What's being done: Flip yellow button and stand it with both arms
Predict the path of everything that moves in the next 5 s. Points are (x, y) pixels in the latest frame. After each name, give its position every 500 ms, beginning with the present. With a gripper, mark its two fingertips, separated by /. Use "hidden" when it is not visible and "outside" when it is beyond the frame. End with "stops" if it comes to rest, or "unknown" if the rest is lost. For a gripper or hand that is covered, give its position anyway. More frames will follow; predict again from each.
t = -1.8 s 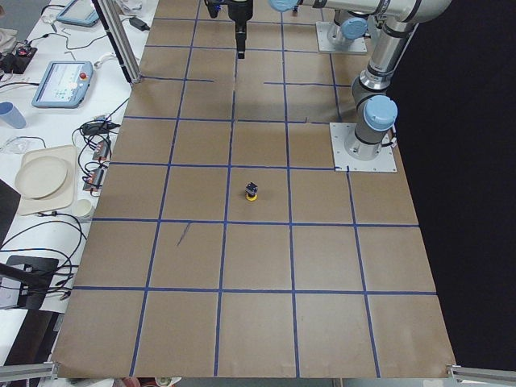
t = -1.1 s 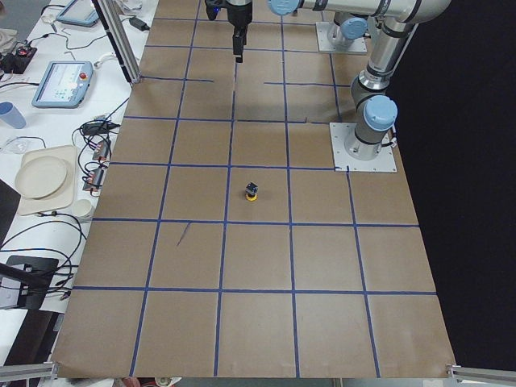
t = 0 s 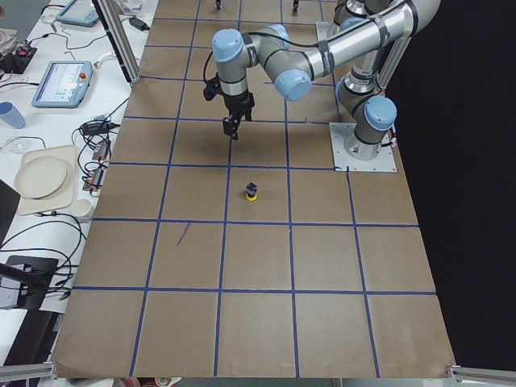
yellow button with black body: (252, 191) (252, 191) (252, 191) (252, 191) (252, 191) (252, 191) (252, 191) (252, 191) (252, 191) (251, 191) (252, 179)
robot's left gripper: (236, 141)/(249, 124) (240, 180)/(254, 162) (239, 192)/(255, 176) (243, 197)/(259, 182) (244, 197)/(260, 183) (246, 197)/(260, 183) (246, 196)/(260, 182) (246, 196)/(259, 182) (247, 196)/(259, 184) (248, 194)/(256, 186) (248, 186)/(253, 181)

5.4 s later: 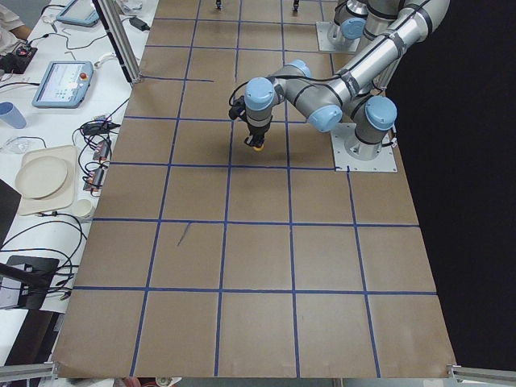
robot's left gripper: (256, 145)/(261, 139) (255, 89)/(258, 82) (258, 36)/(259, 27) (263, 2)/outside outside outside stops

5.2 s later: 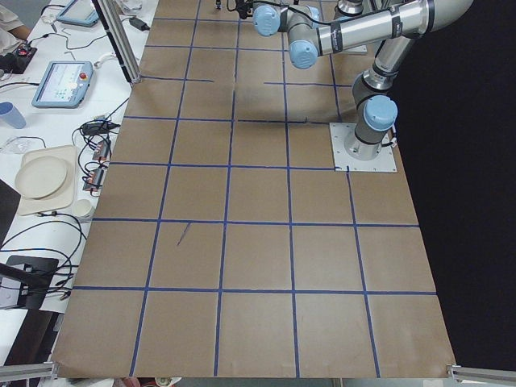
robot's left gripper: outside outside (256, 8)/outside (248, 43)/(241, 18) (242, 68)/(237, 46) (239, 76)/(238, 58) (238, 61)/(239, 45) (235, 67)/(238, 50) stops
robot's right gripper: outside outside outside outside outside outside outside outside outside stops

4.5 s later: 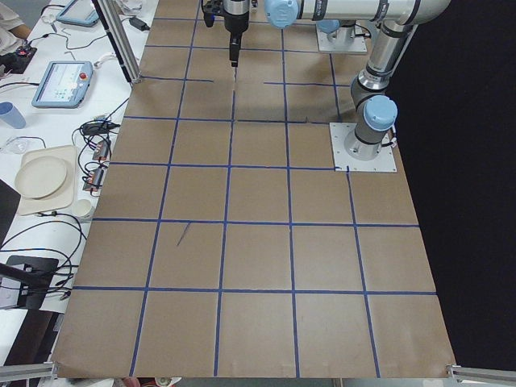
robot's right gripper: (252, 2)/outside (252, 3)/outside (252, 4)/outside (252, 4)/(251, 0) (253, 4)/outside outside outside outside outside outside outside

